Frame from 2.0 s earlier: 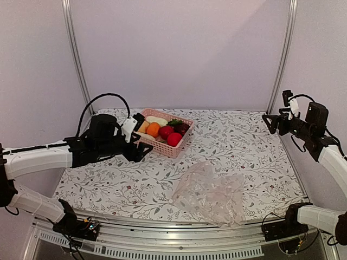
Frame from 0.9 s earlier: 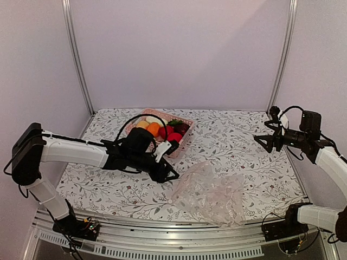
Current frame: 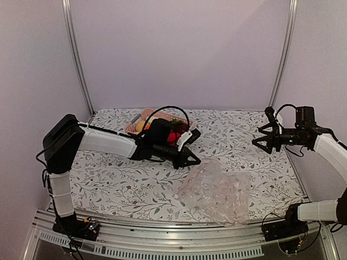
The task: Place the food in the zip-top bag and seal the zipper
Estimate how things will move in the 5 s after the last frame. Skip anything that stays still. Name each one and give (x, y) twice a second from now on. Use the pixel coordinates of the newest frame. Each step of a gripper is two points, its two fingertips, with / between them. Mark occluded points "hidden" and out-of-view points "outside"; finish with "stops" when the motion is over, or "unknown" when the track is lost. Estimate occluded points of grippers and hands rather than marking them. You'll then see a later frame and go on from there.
clear zip-top bag: (216, 192) (216, 161) (215, 161) (216, 157) (218, 153) (215, 130) (211, 123) (219, 122) (236, 114) (240, 120) (237, 126)
robot's left gripper: (199, 162)/(199, 162) (196, 140)/(196, 140) (196, 141)/(196, 141) (193, 140)/(193, 140) (192, 138)/(192, 138) (198, 121)/(198, 121) (202, 116)/(202, 116) (206, 117)/(206, 117) (182, 118)/(197, 117) (143, 141)/(154, 135) (143, 147)/(152, 141)
robot's right gripper: (253, 142)/(259, 130) (253, 149)/(256, 139) (243, 140)/(245, 136) (249, 128)/(249, 128) (256, 120)/(260, 121) (228, 115)/(235, 110) (223, 124)/(229, 119) (226, 116)/(226, 116) (250, 108)/(250, 108) (257, 115)/(257, 115) (251, 123)/(251, 123)

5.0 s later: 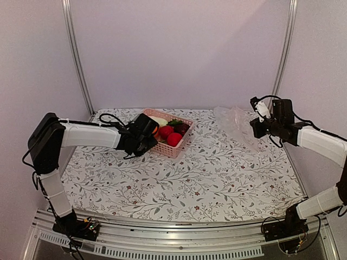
clear zip-top bag: (237, 126) (237, 126) (237, 126) (237, 125) (240, 122) (243, 119) (255, 110) (262, 114) (242, 135) (238, 135) (240, 130)
pink plastic basket: (160, 133) (160, 133) (169, 137) (163, 149) (160, 154) (158, 158) (156, 161) stops
red-yellow pomegranate: (166, 132) (166, 132) (170, 137) (161, 151) (159, 156) (157, 161) (156, 165) (156, 165) (156, 165) (156, 165) (155, 161)
red apple: (175, 140) (175, 140) (174, 147) (160, 162) (156, 167) (153, 173) (151, 176) stops
dark purple cabbage: (182, 129) (182, 129) (187, 139) (178, 157) (175, 164) (172, 171) (170, 175) stops
orange: (153, 129) hidden (161, 131) (158, 141) (158, 145) (158, 150) stops
yellow peach: hidden hidden hidden (154, 133) (156, 137) (158, 141) stops
white radish with green leaves: (161, 121) (161, 121) (173, 125) (172, 138) (173, 144) (174, 149) (175, 153) stops
robot's left gripper: (143, 147)/(152, 141) (152, 144)/(159, 138) (150, 145)/(152, 143) (138, 154)/(138, 154) (134, 160)/(134, 160) (126, 156)/(136, 158) (120, 136)/(132, 138) (131, 139)/(146, 144) (145, 149)/(163, 153) (144, 163)/(162, 169) (149, 164)/(163, 168)
robot's right gripper: (251, 123)/(251, 123) (251, 123)/(251, 123) (251, 123)/(251, 123) (251, 123)/(251, 123) (252, 123)/(252, 123) (252, 123)/(252, 123) (274, 104)/(274, 104) (271, 107)/(271, 107) (253, 133)/(253, 133) stops

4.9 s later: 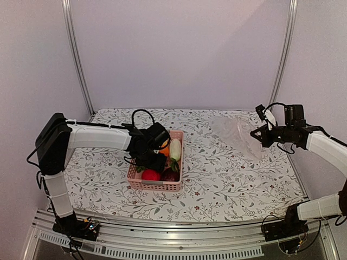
clear zip-top bag: (237, 135) (246, 115) (250, 110) (239, 124) (232, 131) (232, 133) (234, 135) (245, 134) (240, 132) (238, 129) (234, 128)
red-yellow pomegranate: (156, 165) (154, 150) (157, 135) (185, 130) (221, 132) (230, 131) (230, 129) (223, 129) (238, 138) (240, 140) (236, 140)
orange: (160, 149) (158, 155) (160, 160) stops
robot's left gripper: (149, 165)/(163, 169) (144, 148)/(159, 152) (145, 136)/(160, 139) (171, 135)/(185, 140) (215, 131)/(227, 136) (228, 131)/(241, 134) (221, 131)/(234, 132) (212, 134)/(227, 133) (212, 125)/(235, 127) (212, 120)/(231, 119) (216, 133)/(225, 130)
robot's right gripper: (252, 133)/(252, 133) (258, 113)/(258, 113) (266, 100)/(266, 100) (245, 123)/(245, 123) (237, 128)/(237, 128) (235, 130)/(235, 130) (236, 132)/(236, 132) (237, 128)/(237, 128) (240, 124)/(240, 124) (239, 123)/(239, 123) (237, 121)/(237, 121)

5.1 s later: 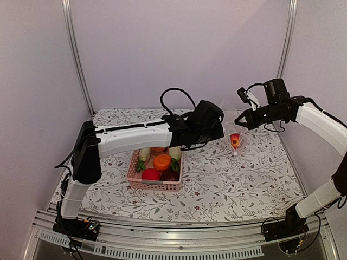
clear zip-top bag: (233, 127) (240, 100) (234, 105) (243, 99) (243, 124) (242, 130) (241, 134) (240, 136) stops
red-yellow pomegranate: (235, 140) (233, 113) (227, 123) (248, 114) (250, 134) (250, 139) (249, 143) stops
red apple: (151, 176) (151, 176) (151, 176) (151, 176) (151, 176) (151, 176) (151, 176) (151, 176) (151, 176) (150, 173) (153, 163)
robot's left gripper: (215, 131)/(218, 130) (232, 110)/(232, 110) (229, 105)/(240, 105) (189, 116)/(209, 120) (156, 127)/(174, 131) (146, 147)/(165, 151) (140, 167)/(158, 173) (142, 172)/(160, 179) (143, 172)/(160, 178) (143, 171)/(157, 177) (146, 157)/(160, 162)
robot's right gripper: (236, 122)/(236, 122) (250, 87)/(250, 87) (245, 96)/(245, 96) (256, 89)/(256, 89) (249, 117)/(249, 117) (249, 123)/(249, 123) (247, 130)/(247, 130) (248, 131)/(248, 131) (248, 133)/(248, 133) (248, 133)/(248, 133) (248, 130)/(248, 130)

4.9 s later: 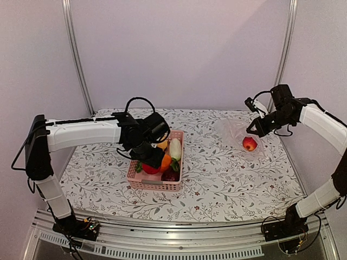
clear zip-top bag: (242, 137) (242, 137) (238, 136) (232, 136) (232, 137) (235, 138) (236, 138) (240, 112) (258, 108) (245, 122) (237, 135)
red-yellow pomegranate: (249, 144) (249, 144) (246, 145) (239, 145) (236, 145) (236, 146) (242, 147) (242, 125) (253, 127) (244, 131) (242, 140)
red apple: (151, 166) (165, 144) (200, 124) (226, 111) (232, 112) (233, 116) (231, 137) (233, 115) (244, 129) (238, 128) (237, 132)
robot's left gripper: (145, 159)/(159, 165) (156, 138)/(171, 142) (193, 118)/(206, 123) (217, 101)/(231, 107) (229, 113)/(244, 122) (222, 112)/(237, 119) (212, 113)/(234, 124) (202, 91)/(230, 103) (167, 125)/(192, 134) (153, 135)/(178, 142) (144, 150)/(165, 155)
robot's right gripper: (248, 131)/(248, 131) (247, 130)/(247, 130) (242, 127)/(242, 127) (238, 122)/(238, 122) (237, 122)/(237, 122) (238, 122)/(238, 122) (238, 123)/(238, 123) (257, 91)/(257, 91) (273, 87)/(273, 87) (249, 110)/(249, 110) (243, 129)/(243, 129)

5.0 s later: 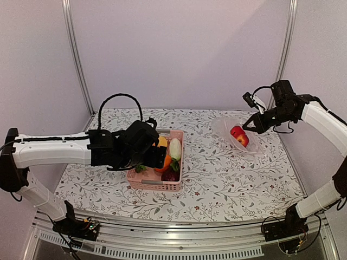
clear zip-top bag: (237, 135) (238, 137) (239, 139) (239, 139) (239, 139) (239, 139) (234, 140) (227, 142) (228, 148) (230, 149) (228, 147)
red-yellow pomegranate: (242, 140) (242, 142) (242, 143) (242, 143) (242, 143) (242, 143) (239, 145) (231, 148) (228, 153) (226, 156) (223, 158)
red apple: (237, 132) (237, 134) (237, 136) (237, 136) (237, 136) (237, 136) (235, 137) (227, 141) (222, 145) (221, 148) (222, 151)
dark purple cabbage: (170, 175) (170, 175) (170, 175) (172, 176) (167, 175) (157, 168) (152, 150) (169, 129) (210, 125) (221, 130) (217, 129)
robot's left gripper: (144, 150)/(165, 155) (149, 163)/(169, 168) (159, 171)/(179, 175) (162, 174)/(181, 177) (160, 175)/(176, 178) (150, 163)/(167, 166) (144, 147)/(162, 150) (162, 124)/(178, 133) (205, 116)/(221, 132) (216, 122)/(232, 137) (208, 119)/(226, 131)
robot's right gripper: (244, 127)/(244, 127) (243, 130)/(243, 130) (243, 134)/(243, 134) (244, 133)/(244, 133) (244, 133)/(244, 133) (244, 133)/(244, 133) (237, 133)/(237, 133) (228, 132)/(228, 132) (227, 137)/(227, 137) (228, 134)/(228, 134) (227, 131)/(227, 131)

